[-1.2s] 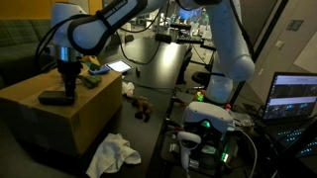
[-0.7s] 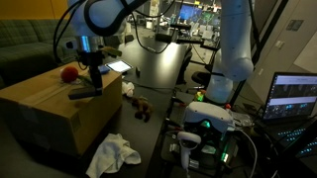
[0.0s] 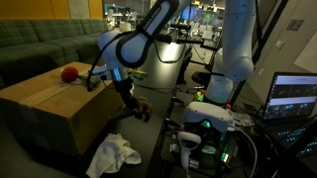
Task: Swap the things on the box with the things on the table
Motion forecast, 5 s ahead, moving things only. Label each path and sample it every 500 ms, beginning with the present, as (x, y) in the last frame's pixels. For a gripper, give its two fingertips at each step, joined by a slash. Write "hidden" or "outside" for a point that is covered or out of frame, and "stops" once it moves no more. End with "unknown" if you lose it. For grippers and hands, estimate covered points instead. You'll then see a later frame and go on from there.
dark rectangular block: (122, 115) (128, 130) (134, 141) (135, 143) (135, 143) (135, 143) hidden hidden hidden (135, 143) (135, 143)
gripper: (129, 109)/(134, 114) (136, 124)/(140, 129) (134, 124)/(139, 131) (127, 125)/(133, 133) (114, 129)/(117, 141) (118, 140)/(119, 155) (126, 162)/outside (123, 170)/outside (118, 154)/(113, 173) (121, 145)/(115, 161) (120, 145)/(116, 156)

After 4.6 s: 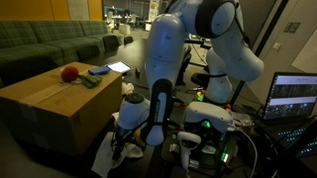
dark rectangular block: (135, 143) (135, 143) (135, 143) (139, 144) (138, 147) (135, 150) stops
white towel: (115, 154) (116, 153) (117, 152) (123, 153) (122, 148) (109, 127) (91, 101) (75, 80) (62, 79) (54, 88) (52, 94)
gripper: (121, 144)/(116, 159) (120, 146)/(116, 156) (119, 150)/(118, 152) (125, 149)/(124, 150) (123, 139)/(123, 140) (110, 113)/(109, 115) (91, 85)/(90, 87) (74, 62)/(73, 63) (61, 65)/(60, 65) (52, 73)/(48, 76) (60, 64)/(49, 69)

